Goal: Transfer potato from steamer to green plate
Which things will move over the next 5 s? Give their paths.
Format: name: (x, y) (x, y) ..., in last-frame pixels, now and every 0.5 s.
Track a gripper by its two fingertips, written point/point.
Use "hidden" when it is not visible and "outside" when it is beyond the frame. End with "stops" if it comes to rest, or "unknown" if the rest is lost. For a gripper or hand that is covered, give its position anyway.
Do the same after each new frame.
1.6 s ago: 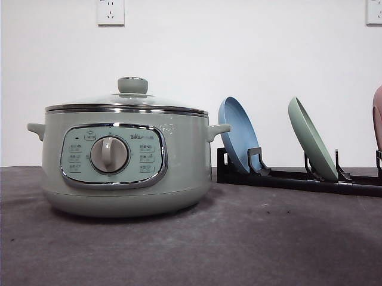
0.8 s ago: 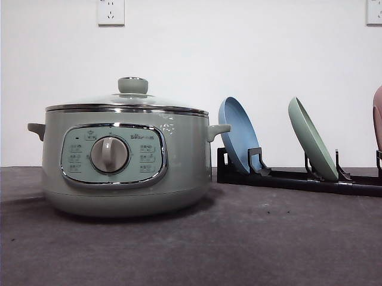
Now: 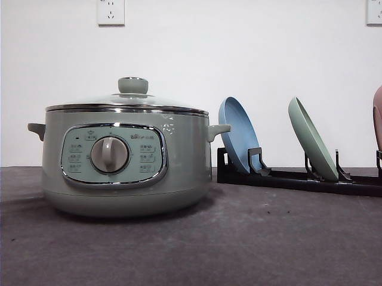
green plate: (313, 140) (313, 140) (313, 140) (313, 140) (313, 140) (313, 140) (312, 136) (311, 133) (318, 37) (348, 12) (350, 23)
right gripper: outside outside outside (304, 4)/(342, 30) (272, 60)/(315, 82) (270, 89)/(309, 104) (279, 94)/(301, 100) (288, 98)/(292, 97) outside outside outside

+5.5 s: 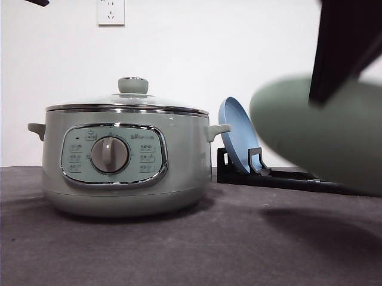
green plate: (326, 133) (318, 198) (312, 226) (310, 237) stops
left gripper: (47, 5)/(84, 0) (47, 5)/(84, 0) (47, 5)/(84, 0) (47, 5)/(84, 0) (47, 5)/(84, 0) (45, 7)/(83, 0) (49, 11)/(90, 0) (72, 32)/(117, 18) (103, 77)/(150, 65) (114, 93)/(157, 84) (118, 93)/(155, 87)
right gripper: (316, 104)/(324, 98) (307, 207)/(313, 197) (292, 241)/(298, 226) (227, 122)/(276, 122) (242, 0)/(292, 37) outside outside outside outside outside outside

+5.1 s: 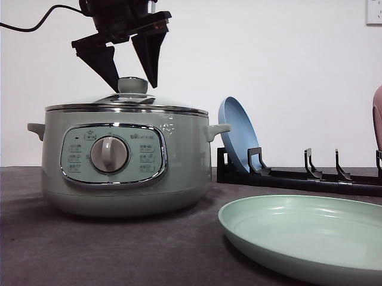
glass steamer lid: (128, 100) (128, 100) (128, 87) (132, 46) (94, 49) (48, 55) (32, 56) stops
left gripper: (119, 93)/(155, 88) (121, 90)/(149, 88) (122, 69)/(149, 68) (121, 26)/(149, 24) (84, 30)/(112, 29) (35, 37)/(62, 37) (15, 39)/(43, 38) stops
right gripper: outside outside outside outside outside (304, 0)/(348, 40) (240, 15)/(284, 50) (134, 46)/(178, 73) (121, 99)/(164, 117) (113, 140)/(152, 150) (114, 154)/(145, 162)

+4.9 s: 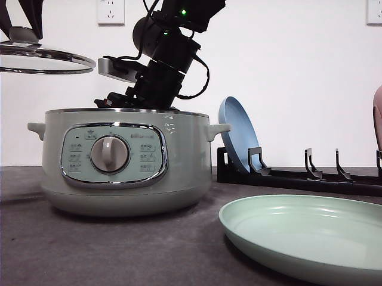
orange-brown potato: hidden hidden hidden hidden (341, 11) (339, 133) (336, 197) (340, 209) (335, 218) stops
right gripper: (113, 154)/(146, 162) (118, 155)/(141, 161) outside outside (325, 1)/(340, 0) (313, 138)/(334, 132) (309, 197)/(331, 193) (314, 210)/(335, 205) (309, 219)/(330, 214) outside outside

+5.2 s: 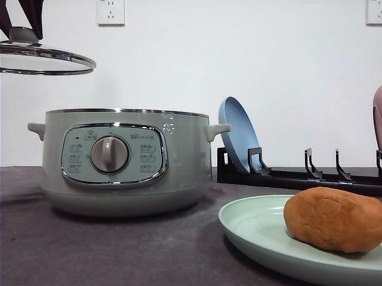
glass steamer lid: (30, 56) (63, 53) (89, 56) (103, 70) (116, 83) (125, 95) (127, 98) stops
left gripper: (13, 40)/(40, 39) (51, 35)/(79, 35) (81, 36)/(110, 36) (97, 48)/(127, 48) (110, 62)/(140, 61) (118, 80)/(147, 78) (120, 84)/(148, 83) (122, 88)/(150, 86) stops

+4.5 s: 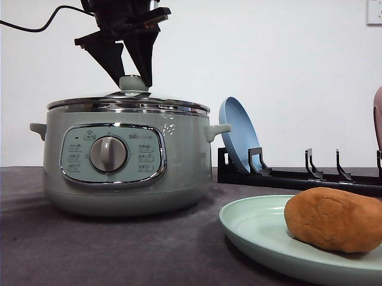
left gripper: (122, 88)/(150, 86) (123, 88)/(150, 86) (124, 88)/(151, 87) (124, 89)/(151, 88) (105, 57)/(143, 48) (87, 20)/(135, 2) outside outside outside outside outside

